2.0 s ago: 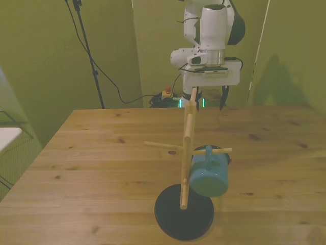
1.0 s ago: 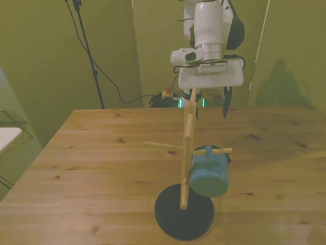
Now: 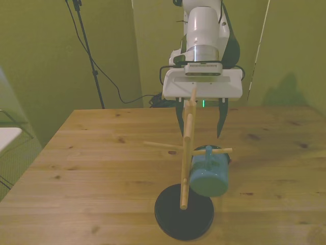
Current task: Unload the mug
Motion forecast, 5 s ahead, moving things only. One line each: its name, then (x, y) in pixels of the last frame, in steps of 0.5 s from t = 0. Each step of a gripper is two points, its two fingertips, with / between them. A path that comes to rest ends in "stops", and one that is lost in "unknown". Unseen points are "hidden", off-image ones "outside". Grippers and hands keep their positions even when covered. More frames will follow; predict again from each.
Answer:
blue mug: (209, 171) (209, 171) (209, 171) (209, 171) (209, 171) (208, 170) (206, 168) (205, 167) (203, 164) (203, 156) (215, 153)
wooden mug tree with black base: (187, 167) (187, 167) (187, 167) (187, 167) (185, 167) (183, 167) (182, 167) stops
gripper: (186, 133)/(218, 134) (192, 140)/(224, 141) (198, 144)/(230, 146) (203, 159)/(238, 163) (198, 173)/(235, 181) (200, 180)/(236, 188) (207, 183)/(228, 188) (215, 184)/(222, 186) (220, 180)/(220, 180) (222, 170)/(222, 170) (235, 165)/(235, 165)

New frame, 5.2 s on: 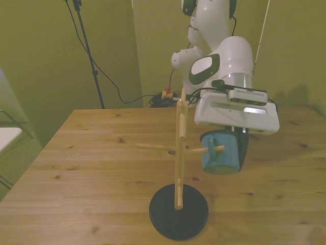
blue mug: (220, 152) (225, 141) (230, 129) (223, 116) (210, 103) (202, 106) (197, 116) (194, 123) (193, 132) (193, 136) (193, 137)
gripper: (240, 166)/(240, 166) (253, 168)/(253, 168) (253, 146)/(253, 146) (235, 124)/(235, 124) (222, 110)/(222, 110) (207, 111)/(207, 111) (207, 125)/(207, 125) (202, 134)/(202, 134) (202, 142)/(202, 142) (203, 144)/(203, 144) (199, 144)/(205, 144)

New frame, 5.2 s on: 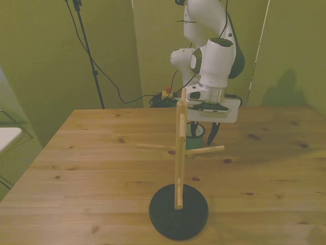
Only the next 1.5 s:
gripper: (197, 142)/(207, 143) (191, 134)/(211, 135) (194, 125)/(215, 124) (194, 114)/(214, 112)

